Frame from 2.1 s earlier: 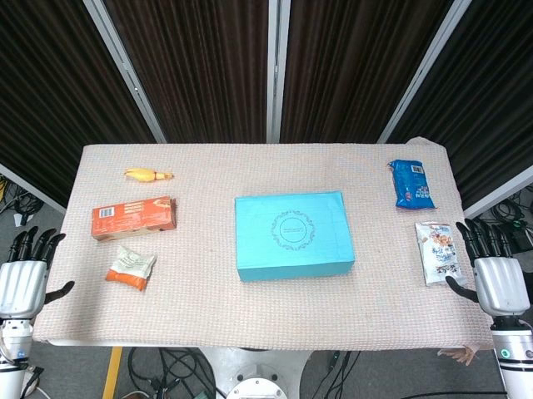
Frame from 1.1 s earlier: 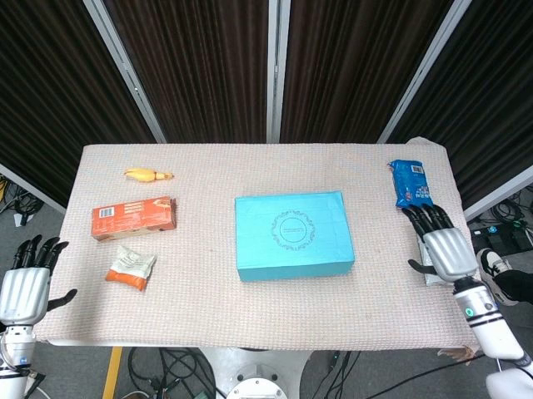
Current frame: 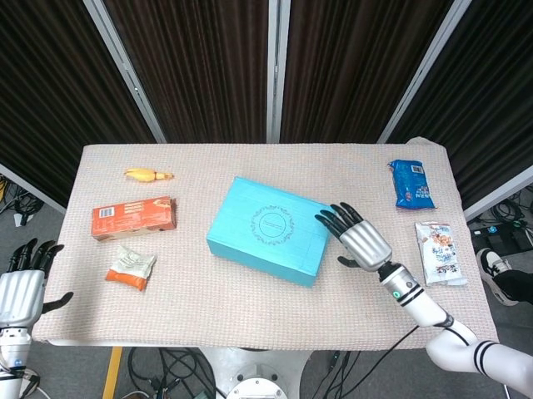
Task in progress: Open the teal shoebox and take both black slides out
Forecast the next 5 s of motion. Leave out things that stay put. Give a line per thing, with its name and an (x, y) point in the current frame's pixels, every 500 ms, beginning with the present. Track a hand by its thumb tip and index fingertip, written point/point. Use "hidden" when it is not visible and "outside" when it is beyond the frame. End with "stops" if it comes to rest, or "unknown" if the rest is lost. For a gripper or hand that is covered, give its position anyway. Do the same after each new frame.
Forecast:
teal shoebox: (271, 231) (271, 231) (270, 231) (265, 229) (270, 216) (285, 198) (290, 195) (289, 202) (289, 202) (286, 203) (283, 204)
right robot hand: (338, 259)/(316, 216) (342, 240)/(318, 202) (325, 243)/(302, 216) (319, 244)/(301, 222) (328, 221)/(325, 200) (340, 188)/(357, 170) (340, 186)/(360, 156) (338, 213)/(343, 168) (315, 244)/(303, 204) (306, 254)/(300, 213) (296, 263)/(289, 223)

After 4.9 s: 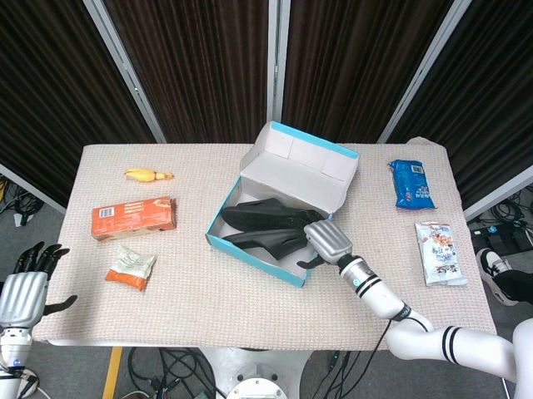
black slide: (272, 241) (271, 241) (269, 240) (281, 226) (345, 230) (384, 248) (380, 254) stops
left robot hand: (77, 296)/(69, 249) (77, 296)/(69, 249) (76, 298)/(67, 252) (76, 295)/(70, 250) (81, 293)/(75, 247) (88, 285)/(86, 240) (126, 269)/(133, 224) (202, 250)/(219, 207) (239, 237)/(263, 199) (247, 233)/(268, 202) (244, 229)/(265, 201)
right robot hand: (297, 263)/(291, 222) (289, 260)/(281, 228) (285, 253)/(274, 226) (302, 242)/(291, 209) (372, 254)/(360, 216) (410, 268)/(401, 222) (404, 257)/(403, 200) (405, 243)/(412, 181) (406, 238)/(416, 174) (408, 239)/(419, 175) (411, 239)/(423, 175)

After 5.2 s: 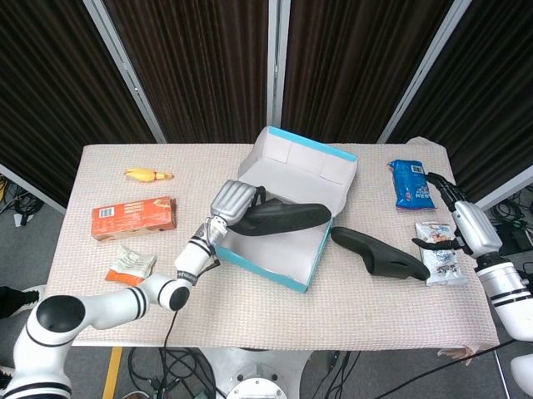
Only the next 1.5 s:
black slide: (279, 218) (197, 187) (159, 231) (159, 242)
left robot hand: (242, 226)/(264, 199) (151, 208)/(172, 175) (115, 249)/(140, 217) (108, 246)/(110, 201)
right robot hand: (412, 239)/(424, 175) (412, 248)/(423, 183) (413, 255)/(425, 191) (428, 263)/(438, 205)

